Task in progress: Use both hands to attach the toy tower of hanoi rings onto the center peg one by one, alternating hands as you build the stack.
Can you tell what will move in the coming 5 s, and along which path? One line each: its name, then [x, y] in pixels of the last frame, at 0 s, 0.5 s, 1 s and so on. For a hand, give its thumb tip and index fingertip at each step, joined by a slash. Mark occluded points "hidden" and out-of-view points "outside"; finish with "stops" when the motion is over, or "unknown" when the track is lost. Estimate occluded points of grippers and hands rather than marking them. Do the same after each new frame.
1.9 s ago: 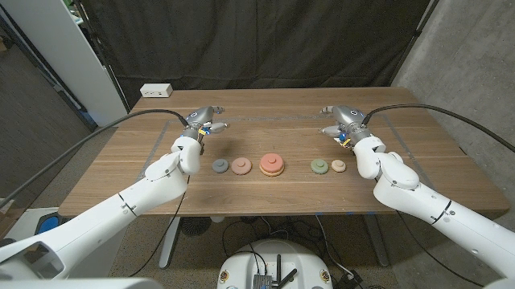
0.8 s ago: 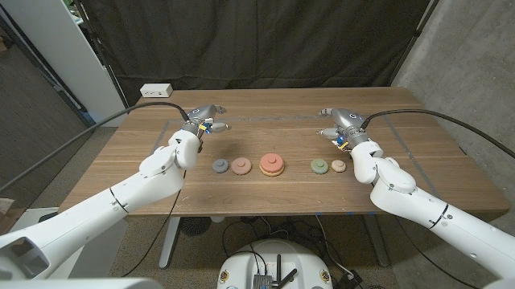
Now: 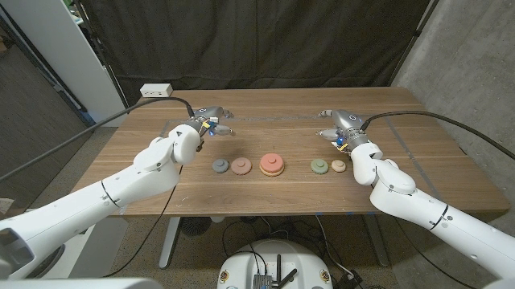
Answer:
left hand: [234, 133]/[233, 116] [234, 140]/[233, 122] [231, 146]/[234, 128] [231, 152]/[235, 133] [233, 157]/[237, 136] [236, 162]/[241, 142] [237, 166]/[243, 147] [239, 172]/[245, 150] [241, 174]/[247, 154] stops

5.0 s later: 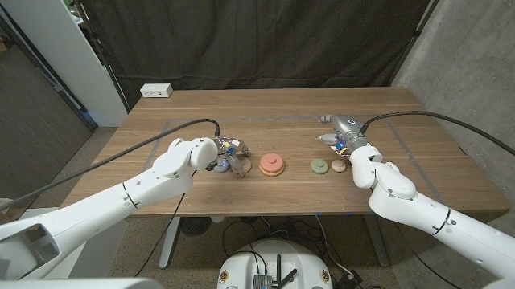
dusty pink ring: [241, 166] [241, 165] [240, 165] [240, 165] [240, 165] [240, 165] [242, 164] [242, 161] [244, 156] [246, 151] [252, 149]
left hand: [242, 176]/[249, 156] [241, 174]/[247, 156] [238, 175]/[245, 157] [238, 175]/[246, 157] [238, 175]/[247, 157] [239, 174]/[248, 157] [239, 173]/[250, 156] [240, 169]/[251, 153] [241, 164]/[253, 148] [243, 159]/[255, 144] [248, 156]/[261, 141]

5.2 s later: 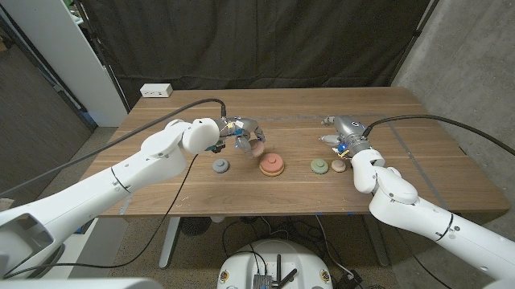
dusty pink ring: [254, 149] [262, 150] [266, 153] [269, 157] [271, 159] stops
left hand: [250, 155]/[264, 140] [257, 158]/[271, 144] [261, 161]/[276, 146] [264, 165]/[279, 149] [266, 167]/[280, 151] [267, 168]/[281, 151] [268, 170]/[282, 153] [269, 170]/[282, 154] [268, 168]/[282, 152] stops

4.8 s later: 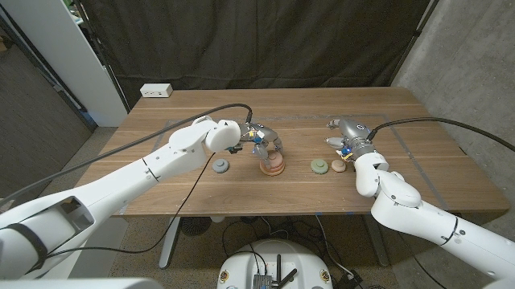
left hand: [268, 166]/[282, 150] [267, 164]/[280, 148] [265, 162]/[278, 146] [260, 161]/[269, 140] [253, 157]/[261, 137] [247, 154]/[253, 134] [242, 151]/[246, 132] [235, 146]/[239, 130] [229, 143]/[232, 127] [224, 142]/[225, 125] [221, 140]/[221, 123]

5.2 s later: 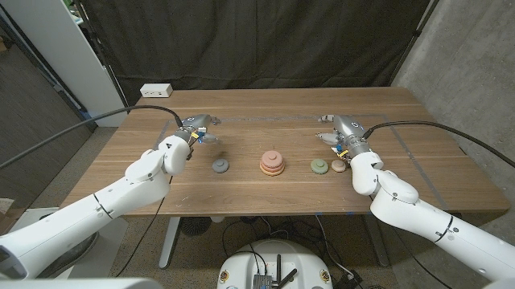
right hand: [315, 135]/[318, 120] [315, 134]/[318, 118] [315, 136]/[317, 117] [314, 141]/[316, 120] [314, 146]/[315, 123] [314, 149]/[315, 126] [315, 154]/[316, 129] [316, 159]/[315, 133] [317, 163]/[315, 138] [317, 167]/[315, 142] [316, 170]/[315, 147]

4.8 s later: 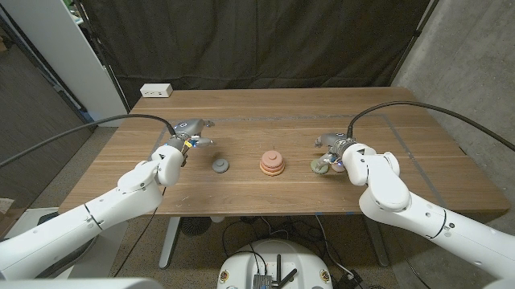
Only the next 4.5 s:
right hand: [316, 169]/[315, 145] [315, 171]/[314, 149] [316, 173]/[315, 151] [318, 175]/[315, 154] stops

